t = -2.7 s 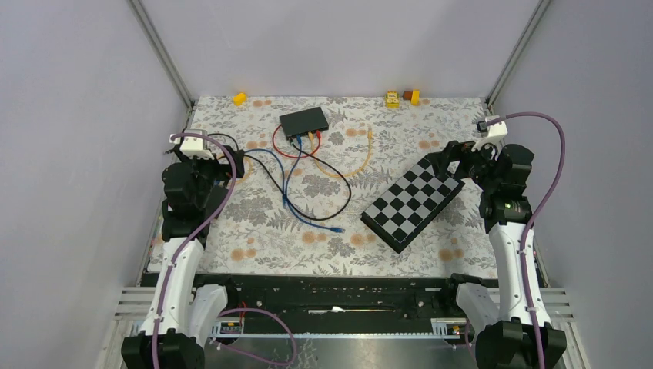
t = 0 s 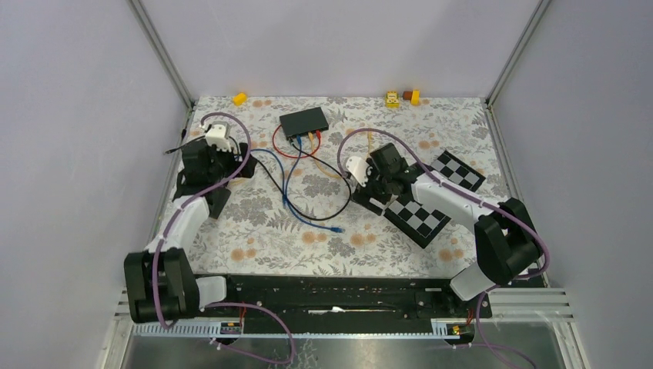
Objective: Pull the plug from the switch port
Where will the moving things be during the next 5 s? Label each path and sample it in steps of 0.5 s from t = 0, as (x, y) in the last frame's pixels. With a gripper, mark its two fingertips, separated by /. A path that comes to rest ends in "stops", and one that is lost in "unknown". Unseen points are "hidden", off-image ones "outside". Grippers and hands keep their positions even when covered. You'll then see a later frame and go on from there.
black network switch: (304, 122) (304, 122) (304, 122) (308, 139) (314, 158) (316, 164) (316, 164) (316, 164) (316, 164) (318, 168) (321, 174)
red ethernet cable: (296, 143) (296, 143) (296, 143) (303, 164) (310, 183) (312, 188) (312, 188) (312, 188) (312, 188) (317, 192) (324, 197)
long blue ethernet cable: (306, 192) (306, 192) (306, 192) (303, 216) (303, 239) (305, 246) (305, 246) (305, 246) (305, 246) (311, 249) (319, 253)
black cable: (294, 183) (294, 183) (294, 183) (294, 198) (294, 212) (293, 216) (293, 216) (293, 216) (293, 216) (296, 217) (300, 219)
yellow ethernet cable: (341, 156) (341, 156) (341, 156) (347, 164) (353, 172) (356, 175) (356, 175) (356, 175) (356, 175) (360, 175) (365, 174)
short blue ethernet cable: (257, 175) (257, 175) (257, 175) (255, 184) (254, 191) stops
robot's left gripper: (231, 157)/(257, 159) (286, 143)/(302, 153) (297, 153)/(307, 160) (308, 175)/(309, 176) (322, 204)/(335, 212) (294, 162)/(317, 172) (294, 161)/(314, 164) (298, 161)/(317, 164) (292, 154)/(312, 158) (295, 166)/(311, 169) (299, 183)/(314, 187)
robot's right gripper: (368, 208)/(377, 185) (367, 193)/(380, 172) (382, 200)/(398, 180) (381, 198)/(399, 180) (388, 194)/(407, 177) (379, 192)/(397, 178) (347, 183)/(361, 173) (339, 185)/(353, 177) (338, 186)/(351, 181) (342, 180)/(352, 179) (340, 180)/(347, 181)

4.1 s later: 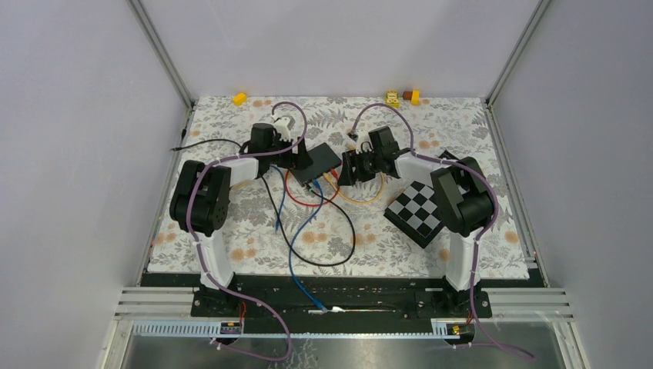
black network switch: (316, 164) (319, 170) (321, 174) stops
red ethernet cable: (312, 188) (319, 193) (324, 198) stops
long blue ethernet cable: (305, 246) (313, 250) (319, 254) stops
robot's left gripper: (294, 158)/(312, 161) (295, 173)/(310, 175) (300, 183)/(315, 187) (301, 182)/(318, 187) (304, 179)/(321, 184) stops

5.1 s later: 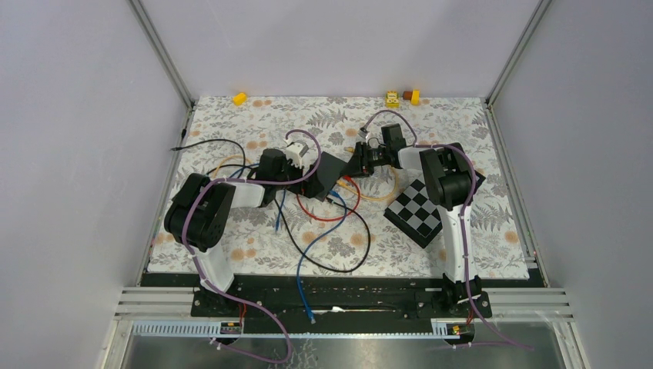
robot's left gripper: (306, 180)/(324, 188) (306, 180)/(324, 188) (306, 180)/(324, 188) (305, 180)/(324, 188) (306, 176)/(325, 186) (317, 162)/(336, 174) stops

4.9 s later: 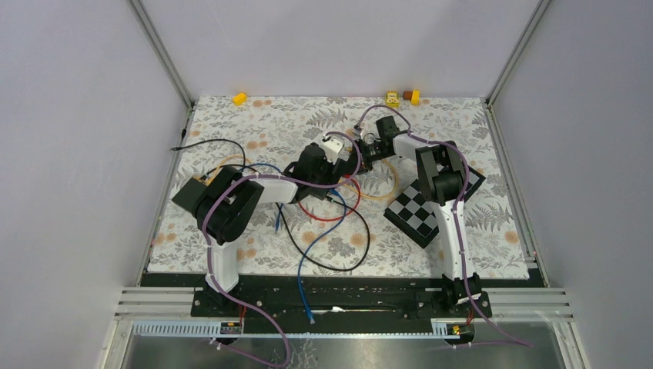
robot's left gripper: (319, 163)/(337, 174) (319, 164)/(337, 174) (319, 164)/(337, 174) (319, 164)/(337, 174) (318, 163)/(338, 174) (312, 161)/(333, 173) (307, 176)/(323, 192) (289, 183)/(305, 191) (290, 185)/(301, 191) (294, 182)/(296, 183) (288, 171)/(290, 171)
robot's right gripper: (342, 175)/(343, 176) (342, 175)/(343, 176) (342, 176)/(343, 177) (343, 175)/(344, 176) (348, 175)/(349, 176) (356, 171)/(357, 171) (352, 170)/(354, 171) (352, 176)/(354, 177) (353, 178)/(355, 179) stops

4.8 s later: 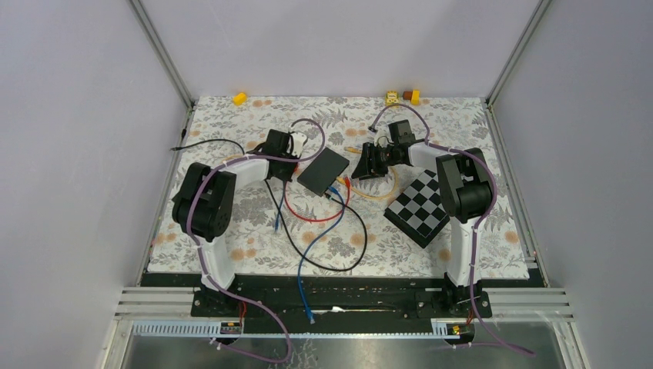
red ethernet cable: (317, 198) (317, 192) (318, 190) (318, 188) (319, 186) (320, 186) (321, 186) (321, 185) (320, 184) (303, 174) (287, 167)
robot's left gripper: (289, 176)/(289, 176) (286, 163)/(294, 167) (290, 160)/(300, 165) (294, 160)/(303, 166) (287, 156)/(294, 160) (288, 160)/(302, 167) (295, 155)/(308, 162) (302, 156)/(306, 159) (294, 155)/(296, 156) (267, 129)/(268, 130) (251, 110)/(252, 111)
robot's right gripper: (352, 177)/(359, 178) (353, 175)/(360, 176) (355, 174)/(361, 175) (355, 172)/(361, 173) (355, 172)/(361, 173) (354, 173)/(360, 174) (354, 173)/(360, 174) (355, 173)/(360, 174) (360, 164)/(366, 165) (374, 162)/(381, 159) (379, 169)/(387, 166)

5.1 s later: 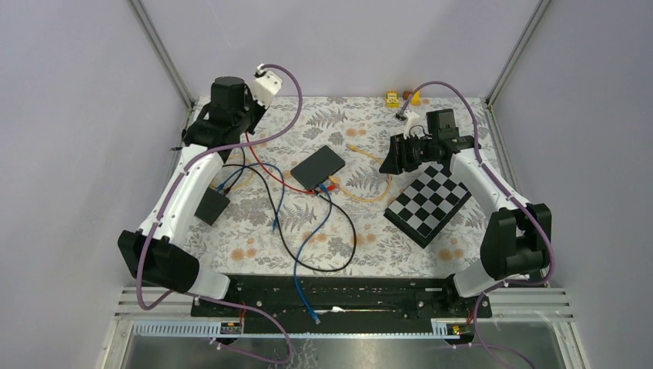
red ethernet cable: (287, 168) (287, 177) (285, 186) (285, 189) (285, 193) (291, 194) (293, 195) (293, 195) (289, 201) (281, 191) (270, 135)
long blue ethernet cable: (313, 254) (313, 254) (313, 254) (313, 254) (316, 252) (319, 246) (321, 245) (323, 245) (323, 245) stops
robot's left gripper: (252, 111)/(253, 112) (265, 114)/(266, 115) (258, 151)/(258, 151) (261, 155)/(261, 155) (262, 162)/(263, 162) (249, 155)/(249, 155) (253, 170)/(263, 179) (253, 190)/(267, 196) (259, 195)/(264, 197) (252, 169)/(252, 169) (237, 108)/(237, 108)
robot's right gripper: (380, 170)/(387, 167) (364, 176)/(372, 170) (330, 209)/(340, 199) (325, 206)/(334, 198) (330, 199)/(331, 199) (330, 187)/(330, 187) (333, 187)/(334, 186) (336, 186)/(337, 186) (336, 187)/(337, 187) (339, 186)/(339, 185) (342, 190)/(343, 190)

